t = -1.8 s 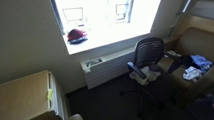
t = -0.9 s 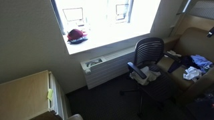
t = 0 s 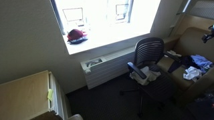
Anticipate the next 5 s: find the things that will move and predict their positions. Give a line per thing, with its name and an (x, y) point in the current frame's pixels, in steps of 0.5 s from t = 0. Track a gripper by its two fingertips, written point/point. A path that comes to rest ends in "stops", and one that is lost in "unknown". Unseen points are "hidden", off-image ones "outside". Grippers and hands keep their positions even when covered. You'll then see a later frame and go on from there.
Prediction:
gripper: outside/(204, 42) outside outside outside/(210, 62) outside/(209, 63) (208, 62)/(200, 64) (207, 61)/(199, 63) (198, 61)/(190, 61) (188, 68)/(180, 68) (184, 71)/(177, 70) (181, 71)/(173, 70)

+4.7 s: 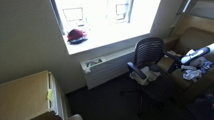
gripper: (181, 71)/(174, 70) (179, 71)/(172, 70) (178, 69)/(171, 66) (178, 68)/(171, 65) (181, 69)/(174, 66) (182, 73)/(174, 70) (182, 73)/(174, 70) (185, 71)/(177, 69) (187, 71)/(178, 68) (183, 70)/(175, 67) (184, 72)/(176, 69)

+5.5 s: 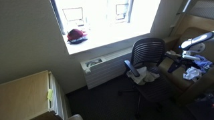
gripper: (185, 71)/(177, 69) (188, 58)/(179, 57) (187, 43)/(179, 42) (186, 40)/(180, 36) (181, 65)/(177, 62) (170, 80)/(166, 79) (156, 76)/(152, 77) (155, 71)/(151, 71) (149, 69)/(145, 69) (149, 77)/(144, 77) (146, 77)/(143, 77)

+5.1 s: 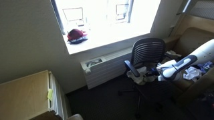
khaki shorts: (142, 76) (142, 74) (146, 60) (155, 37) (174, 17) (196, 12) (201, 18) (200, 31) (206, 42) (204, 52) (205, 59)
gripper: (145, 76)/(143, 77) (144, 68)/(143, 68) (145, 44)/(145, 44) (158, 14)/(157, 14) outside outside outside outside outside outside outside

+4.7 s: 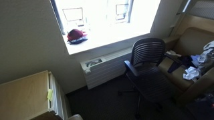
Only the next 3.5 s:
khaki shorts: (206, 58) (205, 61) stops

